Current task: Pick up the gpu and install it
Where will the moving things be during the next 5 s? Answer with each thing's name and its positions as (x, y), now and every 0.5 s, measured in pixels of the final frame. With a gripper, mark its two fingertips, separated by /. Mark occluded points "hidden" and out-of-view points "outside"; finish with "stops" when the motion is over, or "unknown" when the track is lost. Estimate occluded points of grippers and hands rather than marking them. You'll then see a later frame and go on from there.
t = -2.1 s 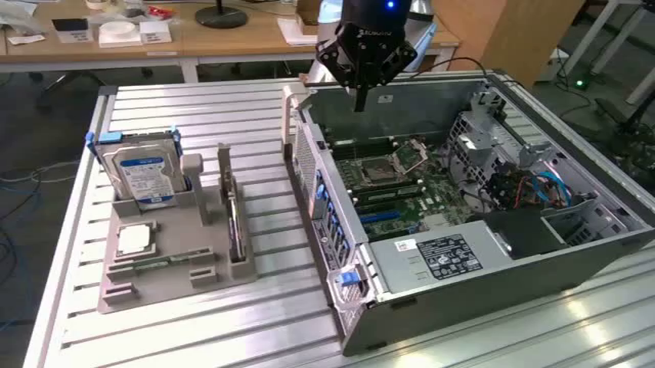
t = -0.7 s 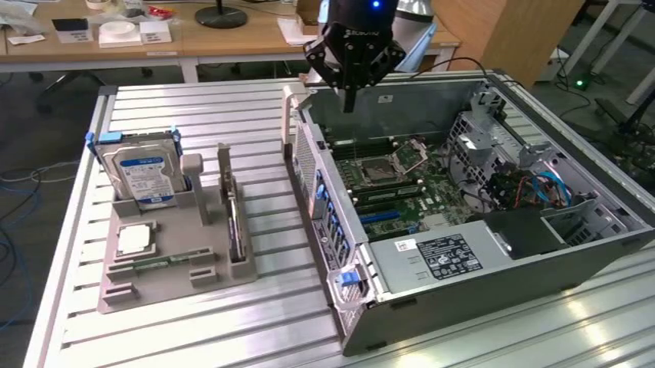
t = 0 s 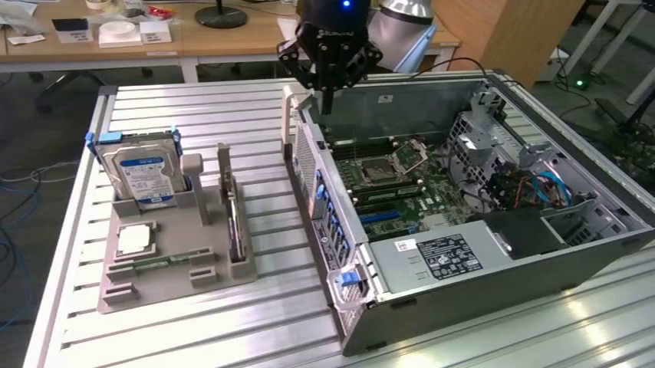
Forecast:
gripper: (326, 110)/(325, 110) (312, 111)/(311, 111) (298, 112)/(297, 112) (283, 114)/(283, 114) (270, 115)/(270, 115) (257, 116)/(256, 116) (243, 117)/(243, 117) (229, 118)/(229, 118) (216, 119)/(216, 119) (206, 120)/(206, 120) (206, 120)/(205, 120)

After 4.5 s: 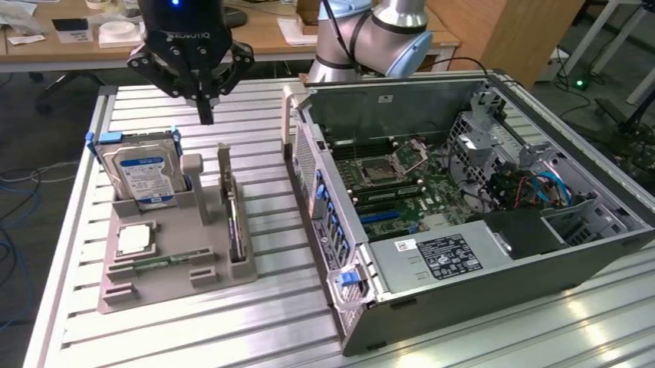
gripper: (206, 120)/(206, 120) (206, 120)/(205, 120) (206, 120)/(205, 120) (206, 120)/(205, 120) (211, 120)/(199, 121) (219, 119)/(191, 120) (227, 116)/(181, 119) (229, 117)/(178, 119) (229, 120)/(178, 124) (230, 127)/(180, 131) (232, 136)/(182, 141)

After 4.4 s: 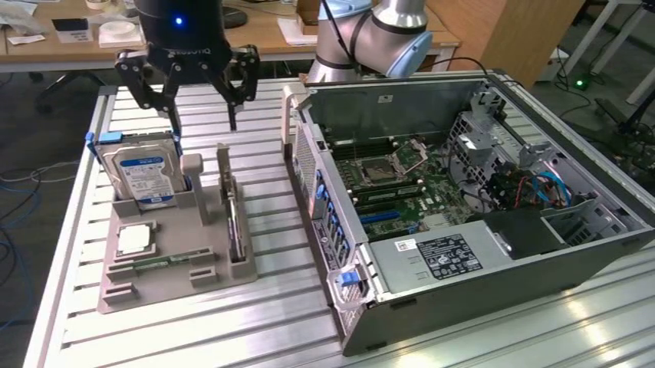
gripper: (230, 126)/(180, 130) (231, 135)/(181, 139) (232, 142)/(183, 147) (233, 149)/(184, 154) (234, 154)/(185, 159) (235, 159)/(186, 164) (235, 163)/(186, 168) (236, 168)/(188, 173) (239, 172)/(191, 178) (241, 177)/(195, 183) (244, 181)/(198, 187)

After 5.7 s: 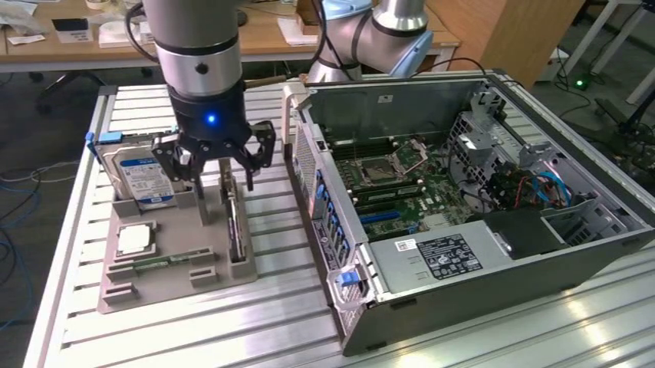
gripper: (247, 187)/(203, 194) (247, 191)/(204, 198) (248, 196)/(205, 202) (248, 200)/(206, 206) (248, 204)/(205, 210) (248, 208)/(206, 214) (248, 212)/(207, 217) (249, 216)/(208, 221) (249, 217)/(209, 223) (249, 221)/(209, 226) (249, 223)/(210, 228)

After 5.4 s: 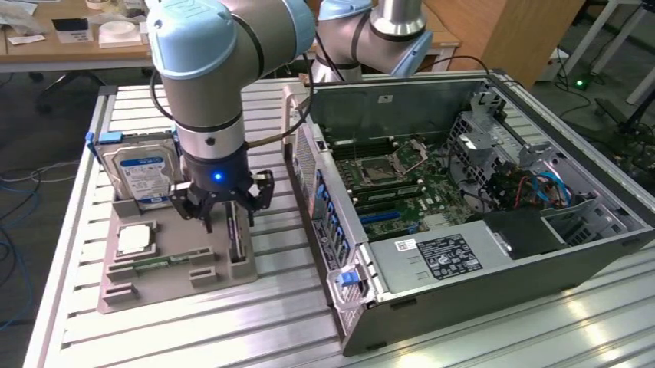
gripper: (249, 223)/(210, 228) (245, 225)/(215, 229) (242, 226)/(220, 229) (243, 226)/(220, 229) (241, 226)/(224, 229) (241, 226)/(225, 228) (239, 227)/(227, 228) (239, 227)/(227, 228) (239, 227)/(227, 228) (239, 224)/(227, 226) (238, 216)/(225, 218)

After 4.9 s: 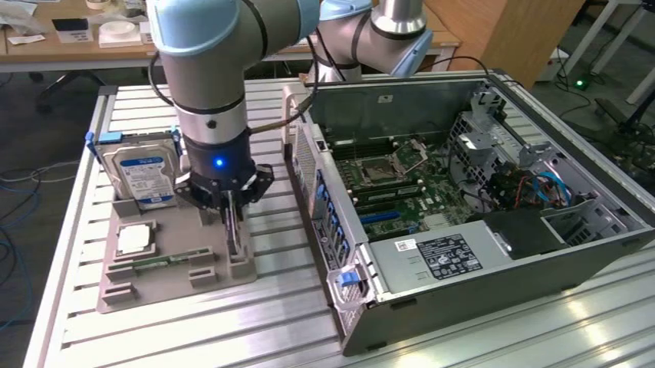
graphics card with metal bracket: (230, 210) (228, 200) (227, 190) (225, 180) (223, 170) (222, 159) (220, 149) (220, 140) (220, 132) (221, 123) (221, 114)
gripper: (238, 218)/(226, 220) (237, 209)/(224, 210) (235, 199)/(222, 201) (234, 189)/(220, 190) (233, 178)/(219, 179) (231, 166)/(217, 167) (229, 153)/(214, 154) (228, 139)/(212, 140) (226, 125)/(209, 126) stops

